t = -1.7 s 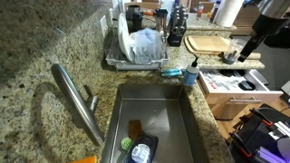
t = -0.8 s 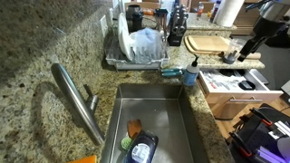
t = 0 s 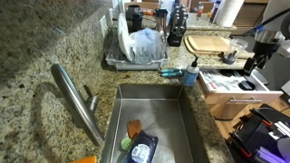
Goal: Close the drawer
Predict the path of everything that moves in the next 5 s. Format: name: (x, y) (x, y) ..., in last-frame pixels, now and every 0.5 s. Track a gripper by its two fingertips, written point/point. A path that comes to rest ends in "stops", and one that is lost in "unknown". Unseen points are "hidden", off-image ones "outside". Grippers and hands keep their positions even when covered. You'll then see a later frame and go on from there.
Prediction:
gripper: (258, 67)/(247, 75) (252, 97)/(239, 103) (245, 93)/(232, 98) (236, 94)/(223, 98) (236, 95)/(223, 98) (238, 96)/(224, 100) (238, 96)/(224, 100) (237, 96)/(224, 100) (233, 90)/(220, 93) (228, 82)/(215, 83) (227, 80)/(214, 81)

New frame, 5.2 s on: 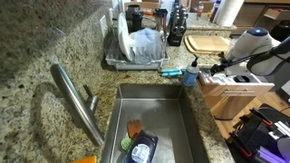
wooden drawer with metal handle: (235, 82) (235, 82) (235, 82) (235, 82) (235, 82) (234, 81) (232, 78) (229, 75) (227, 74) stops
gripper: (225, 76)/(212, 76) (228, 81)/(214, 82) (239, 81)/(224, 82) (237, 90)/(222, 91) (235, 89)/(220, 90) (233, 89)/(219, 89) (227, 84)/(214, 83) (220, 79)/(208, 76) (219, 76)/(207, 71) (225, 81)/(212, 78) (222, 77)/(210, 73)

